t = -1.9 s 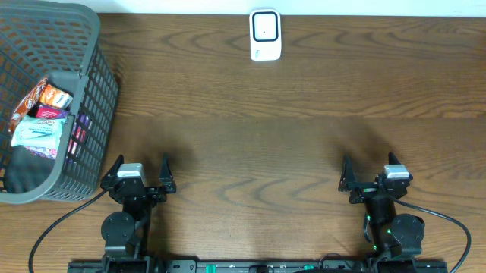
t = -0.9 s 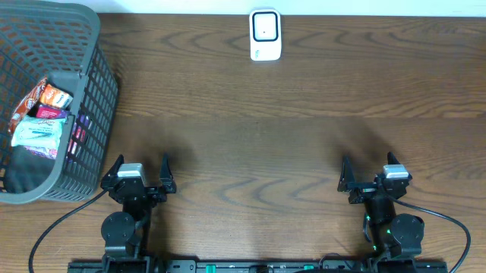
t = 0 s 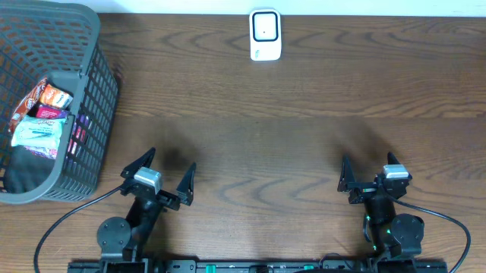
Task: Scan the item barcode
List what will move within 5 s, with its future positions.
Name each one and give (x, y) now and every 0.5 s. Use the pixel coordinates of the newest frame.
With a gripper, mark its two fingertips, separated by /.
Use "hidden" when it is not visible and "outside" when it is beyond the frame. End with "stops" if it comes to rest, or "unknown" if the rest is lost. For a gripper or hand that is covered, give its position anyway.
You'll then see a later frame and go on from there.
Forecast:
left gripper: (154, 148)/(194, 162) (155, 142)/(195, 156) (156, 137)/(196, 149) (156, 137)/(197, 149) (141, 125)/(185, 135) outside outside outside outside (47, 102)/(61, 125) outside

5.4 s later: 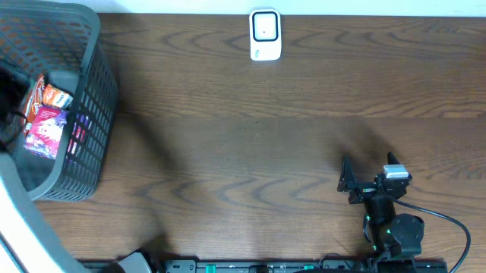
teal wipes packet: hidden (172, 78) (221, 113) (218, 131) (218, 142) (218, 152) (218, 158) stops
purple and red pouch: (55, 133) (55, 133) (55, 133) (55, 133) (55, 133) (55, 133) (55, 133) (55, 133) (55, 132) (38, 103) (98, 80)
left gripper: outside (166, 80)/(182, 97) (222, 105)/(226, 125) (220, 122)/(224, 138) (149, 103)/(159, 119) (61, 76)/(80, 91) (20, 66)/(43, 83) (49, 85)/(64, 109) (56, 103)/(63, 125) (33, 83)/(44, 97) (86, 67)/(100, 84)

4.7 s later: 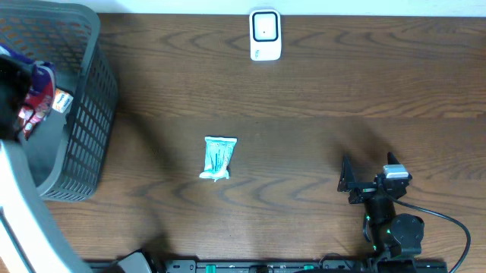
purple and red pouch: (27, 85) (146, 77) (227, 96) (235, 120) (239, 121) stops
left gripper: (17, 67)/(32, 80) (133, 68)/(146, 86) (223, 85)/(232, 102) (243, 96)/(247, 113) (220, 70)/(231, 89) (83, 58)/(95, 74) (3, 61)/(19, 76) (23, 73)/(41, 92) (55, 79)/(67, 99) (57, 82)/(66, 99) (56, 83)/(65, 97)

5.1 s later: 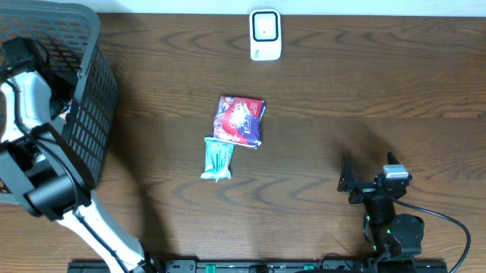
small orange packet: (59, 105) hidden hidden hidden (120, 18) (263, 90) (275, 112) (277, 130) (278, 138) stops
left gripper: (56, 83)/(65, 97) (55, 81)/(65, 98) (51, 75)/(59, 91) (35, 49)/(48, 64) (110, 23)/(124, 37) (254, 79)/(264, 99) (207, 54)/(220, 75) (146, 24)/(163, 44) (96, 28)/(116, 48) (57, 63)/(76, 80) (41, 86)/(62, 98)

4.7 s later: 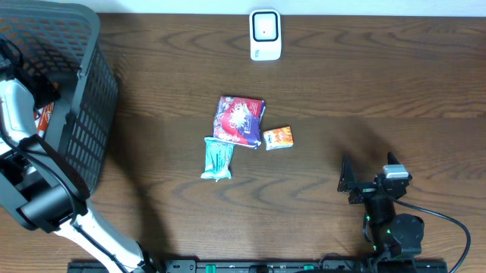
red-orange snack bar: (42, 112) (43, 112) (50, 107) (24, 80) (111, 107) (179, 132) (181, 132) (181, 132) (181, 132) (190, 124) (205, 111)
left gripper: (38, 79)/(58, 96) (43, 91)/(65, 101) (47, 102)/(58, 105) (18, 68)/(30, 75) (88, 29)/(101, 45) (190, 33)/(202, 56) (200, 77)/(215, 89) (180, 106)/(200, 111) (177, 120)/(193, 123) (187, 110)/(199, 116) (202, 86)/(214, 97)

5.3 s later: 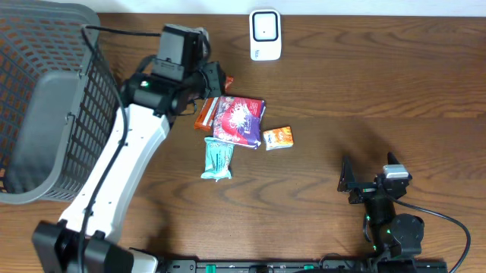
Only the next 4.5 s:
red-orange snack bar: (213, 102) (213, 102) (213, 102) (213, 102) (213, 102) (211, 101) (209, 100) (209, 94) (232, 87) (276, 126)
left gripper: (211, 71)/(223, 86) (193, 65)/(202, 86) (191, 67)/(195, 89) (183, 65)/(189, 89) (195, 79)/(199, 100) (200, 86)/(204, 103) (204, 93)/(209, 106) (203, 88)/(207, 99) (225, 82)/(229, 95) (276, 114)/(279, 124)

